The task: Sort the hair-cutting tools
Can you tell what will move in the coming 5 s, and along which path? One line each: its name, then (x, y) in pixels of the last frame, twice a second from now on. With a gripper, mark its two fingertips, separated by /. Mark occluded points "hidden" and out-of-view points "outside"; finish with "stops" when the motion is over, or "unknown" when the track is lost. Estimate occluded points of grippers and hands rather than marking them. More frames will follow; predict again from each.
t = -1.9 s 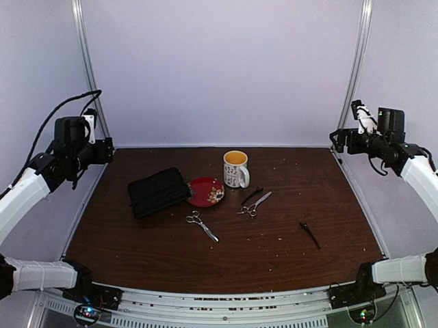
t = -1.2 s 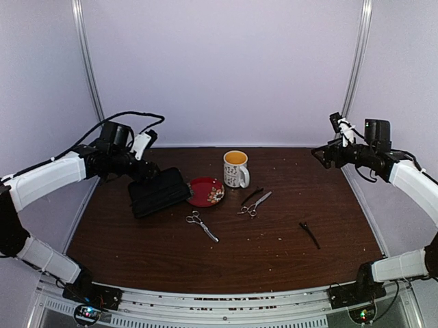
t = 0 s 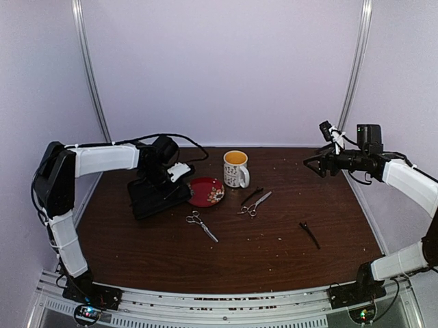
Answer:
black zip case: (159, 193) (159, 191) (159, 192) (159, 193) (150, 199) (160, 233) (166, 241) stops
left gripper: (174, 193)/(168, 197) (159, 196)/(154, 199) (164, 196)/(160, 199) (170, 197)/(165, 199) (151, 206)/(146, 208) (167, 243)/(162, 245) (175, 255)/(169, 257) (165, 217)/(157, 225) (148, 214)/(143, 223) (139, 226)/(135, 234) (138, 228)/(135, 236)
right gripper: (303, 162)/(315, 151) (299, 167)/(309, 158) (299, 168)/(308, 158) (298, 169)/(307, 158) (296, 171)/(304, 161) (287, 176)/(295, 166) (282, 180)/(290, 168) (252, 197)/(264, 197) (217, 214)/(228, 217) (203, 226)/(212, 226) (205, 228)/(211, 226)

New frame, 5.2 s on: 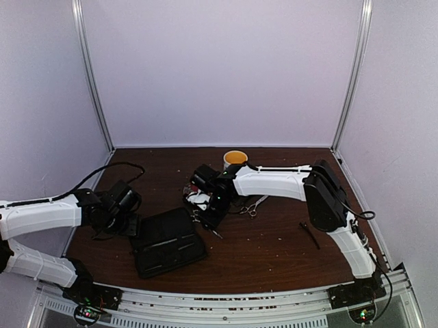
black zip case: (166, 242) (166, 242) (169, 241) (187, 238) (207, 241) stops
silver thinning scissors: (205, 224) (216, 225) (243, 228) (251, 231) (246, 234) (208, 247) (189, 254) (178, 250) (171, 252) stops
left gripper: (138, 229)/(135, 236) (138, 233)/(135, 240) (143, 242)/(139, 247) (161, 236)/(158, 241) (173, 232)/(170, 238) (157, 218)/(154, 223) (153, 216)/(149, 220) (151, 216)/(148, 221) (151, 217)/(147, 221) (157, 228)/(150, 234) (168, 245)/(155, 252)
right gripper: (206, 228)/(211, 225) (220, 230)/(223, 226) (249, 233)/(252, 229) (259, 235)/(261, 231) (255, 238)/(257, 233) (217, 249)/(219, 245) (197, 255)/(199, 251) (186, 253)/(188, 249) (183, 253)/(185, 247) (211, 260)/(215, 252) (251, 268)/(256, 261)

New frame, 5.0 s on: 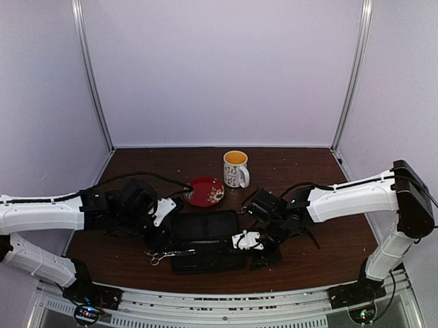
black zip case: (207, 242) (207, 242) (212, 242) (218, 243) stops
silver thinning scissors: (170, 255) (170, 255) (174, 258) (180, 260) (181, 260) (181, 260) (180, 258) (174, 253) (174, 256) (183, 258) (199, 255)
left gripper: (168, 245)/(155, 252) (166, 244)/(153, 250) (164, 249)/(153, 253) (167, 257)/(157, 262) (170, 260)/(162, 267) (169, 260)/(164, 266) (168, 258)/(164, 264) (167, 253)/(165, 257) (171, 255)/(169, 259) (180, 257)/(178, 261) (197, 254)/(195, 258)
right gripper: (252, 268)/(257, 261) (244, 267)/(248, 262) (249, 266)/(253, 261) (257, 262)/(264, 258) (265, 252)/(275, 250) (266, 247)/(276, 246) (267, 247)/(277, 246) (269, 246)/(279, 245) (270, 241)/(280, 241) (272, 240)/(283, 239) (273, 239)/(283, 239)

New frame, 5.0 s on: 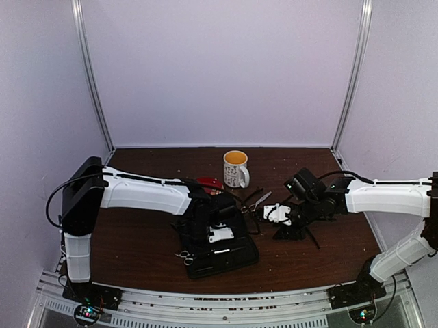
silver thinning scissors: (201, 255) (204, 255) (207, 255) (210, 255) (213, 254) (216, 253) (220, 252) stops
left gripper: (198, 254)/(196, 258) (200, 252)/(197, 257) (191, 245)/(186, 250) (181, 258)/(175, 262) (187, 258)/(181, 262) (191, 255)/(184, 260) (195, 253)/(189, 257) (195, 252)/(189, 256) (194, 249)/(184, 254) (190, 191)/(179, 201) (181, 115)/(177, 119)
right gripper: (273, 238)/(283, 238) (273, 239)/(283, 238) (273, 239)/(283, 239) (270, 242)/(280, 241) (270, 243)/(281, 243) (270, 243)/(281, 243) (270, 243)/(281, 243) (270, 243)/(281, 243) (271, 244)/(281, 243) (272, 240)/(283, 240) (270, 230)/(280, 230)

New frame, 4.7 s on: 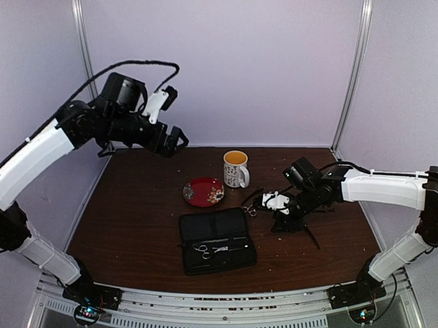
silver cutting scissors: (255, 204) (255, 204) (255, 204) (255, 204) (255, 204) (255, 204) (255, 204) (258, 206) (270, 207) (284, 205) (288, 204)
left gripper: (188, 140)/(183, 145) (174, 93)/(172, 97) (164, 76)/(162, 80) (159, 104)/(156, 111) (153, 133)/(150, 142) (152, 145)/(149, 155) (155, 146)/(151, 156) (157, 146)/(153, 156) stops
right gripper: (271, 231)/(281, 231) (269, 229)/(280, 229) (266, 225)/(276, 225) (259, 217)/(271, 218) (253, 209)/(266, 212) (248, 206)/(261, 210) (248, 208)/(261, 212) (253, 212)/(262, 214) (267, 211)/(273, 211) (282, 204)/(286, 203) (285, 203)/(290, 201)

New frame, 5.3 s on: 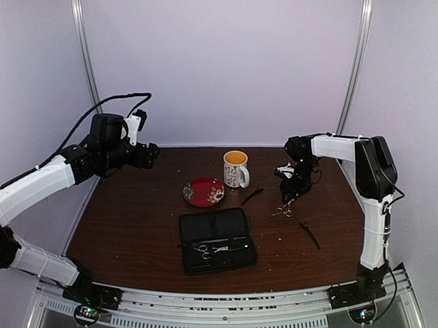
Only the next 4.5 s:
silver cutting scissors: (288, 204) (288, 204) (290, 207) (294, 210) (294, 209) (294, 209) (294, 209) (294, 209) (293, 212) (285, 231)
black hair clip: (309, 235) (309, 235) (309, 235) (312, 235) (315, 235) (315, 235) (315, 235) (316, 235) (316, 236) (317, 245)
right gripper: (284, 203)/(289, 201) (272, 204)/(277, 202) (279, 213)/(284, 211) (290, 221)/(295, 218) (291, 215)/(295, 213) (288, 209)/(292, 207) (288, 207)/(293, 205) (291, 210)/(295, 207) (290, 213)/(293, 210) (283, 233)/(285, 229)

